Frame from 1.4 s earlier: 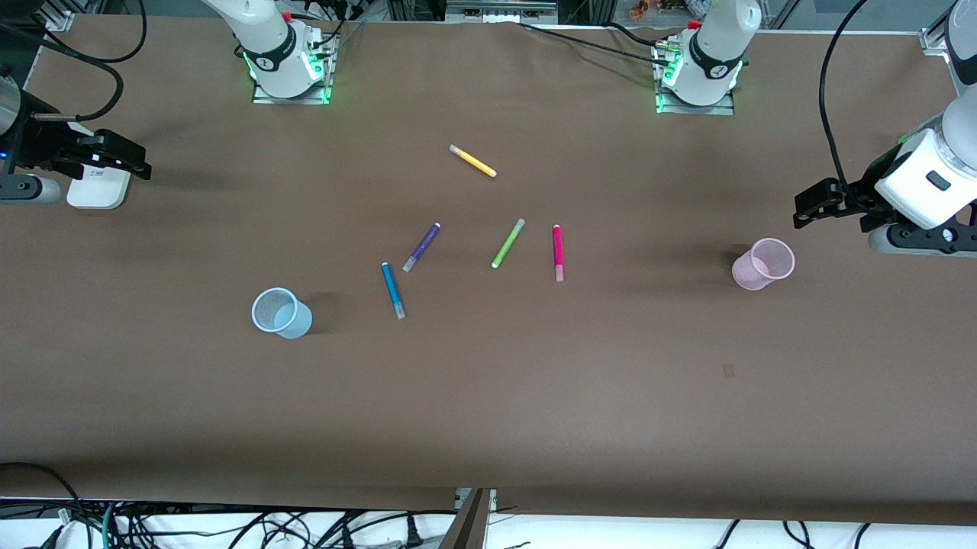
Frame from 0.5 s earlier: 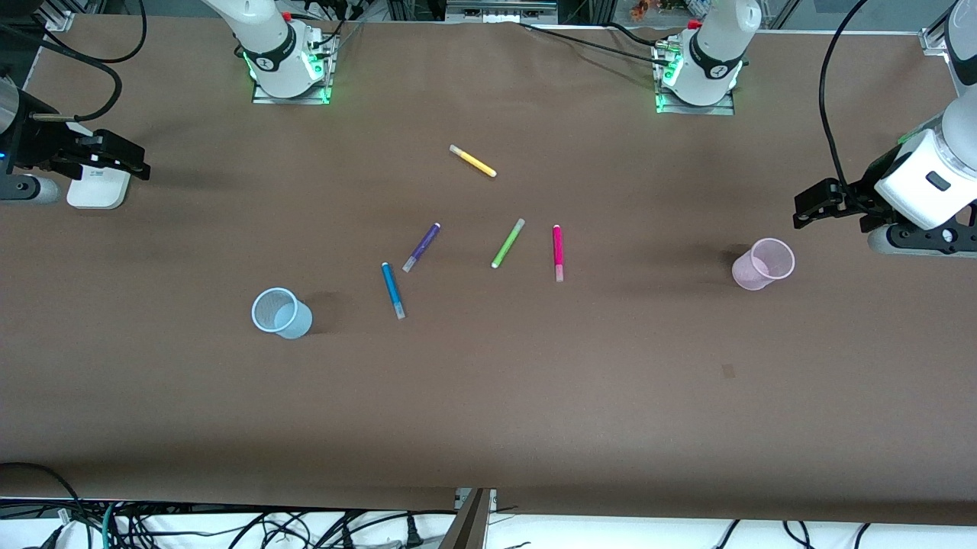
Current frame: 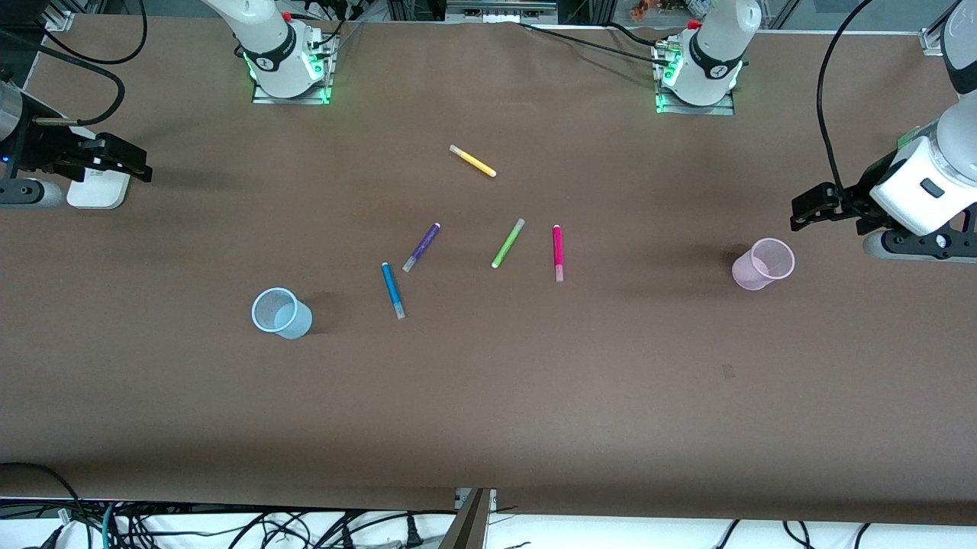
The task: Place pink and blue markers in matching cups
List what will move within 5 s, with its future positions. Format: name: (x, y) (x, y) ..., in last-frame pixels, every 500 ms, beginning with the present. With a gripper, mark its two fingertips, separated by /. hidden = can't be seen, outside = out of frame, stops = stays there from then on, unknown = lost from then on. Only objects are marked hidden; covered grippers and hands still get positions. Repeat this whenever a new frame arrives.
robot's left gripper: (794, 224)/(855, 227) (794, 225)/(854, 228) (794, 225)/(854, 228) (792, 224)/(852, 227) (783, 221)/(843, 225) (701, 237)/(757, 241) (637, 256)/(688, 260) (584, 270)/(629, 273) (561, 269)/(603, 272) (547, 263)/(586, 264) (537, 249)/(575, 250)
robot's right gripper: (85, 176)/(147, 176) (87, 176)/(148, 176) (117, 200)/(175, 199) (167, 218)/(223, 212) (251, 262)/(302, 251) (316, 286)/(360, 272) (339, 305)/(380, 291) (356, 320)/(395, 307) (370, 317)/(408, 303) (377, 318)/(409, 306) (393, 315)/(401, 312)

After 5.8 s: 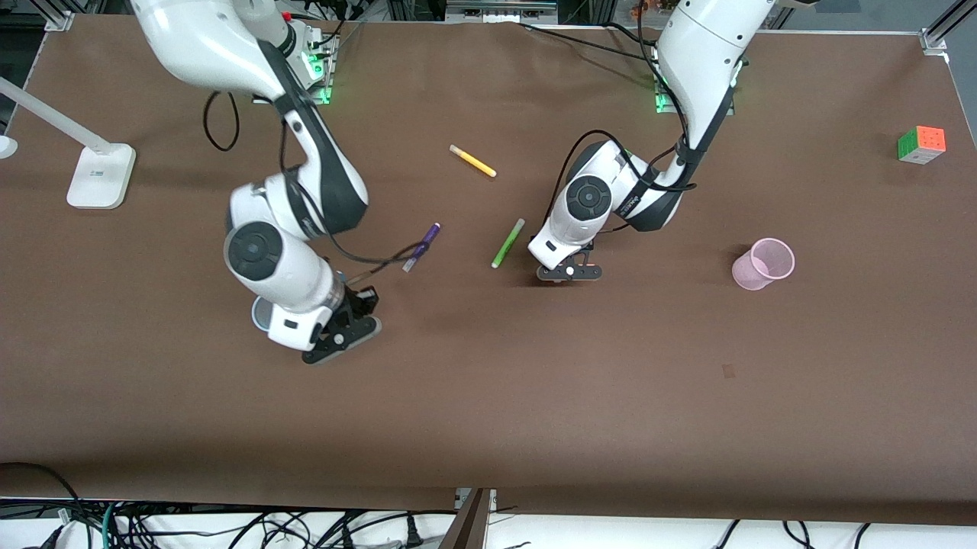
pink marker: hidden hidden (699, 256) (753, 256) (760, 262) (757, 267) stops
robot's left gripper: (551, 252)/(558, 252) (590, 247)/(599, 246) (698, 244)/(706, 247) (750, 249)/(756, 256) (757, 262)/(760, 269) (762, 261)/(767, 278) (785, 254)/(801, 293) (818, 228)/(856, 265) (791, 217)/(847, 237) (771, 219)/(832, 230) (760, 217)/(821, 228)
robot's right gripper: (355, 326)/(363, 322) (325, 318)/(332, 311) (295, 330)/(300, 322) (305, 332)/(308, 324) (297, 327)/(298, 318) (295, 322)/(296, 308) (263, 325)/(283, 286) (205, 294)/(242, 271) (137, 253)/(191, 246) (120, 195)/(178, 189) (93, 171)/(153, 168)

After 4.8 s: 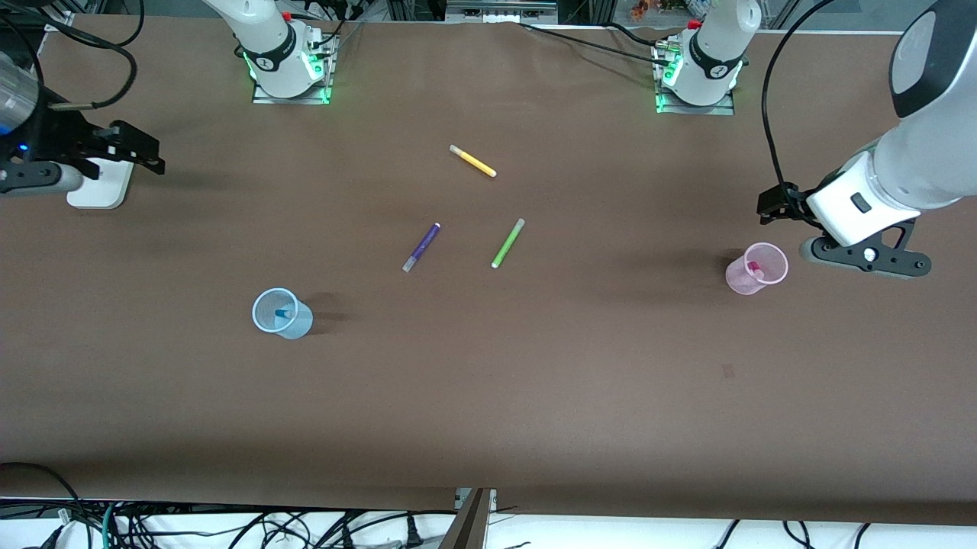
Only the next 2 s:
robot's left gripper: (764, 218)/(825, 229) (760, 218)/(821, 228) (770, 216)/(832, 225) (772, 202)/(836, 209) (770, 200)/(832, 206)

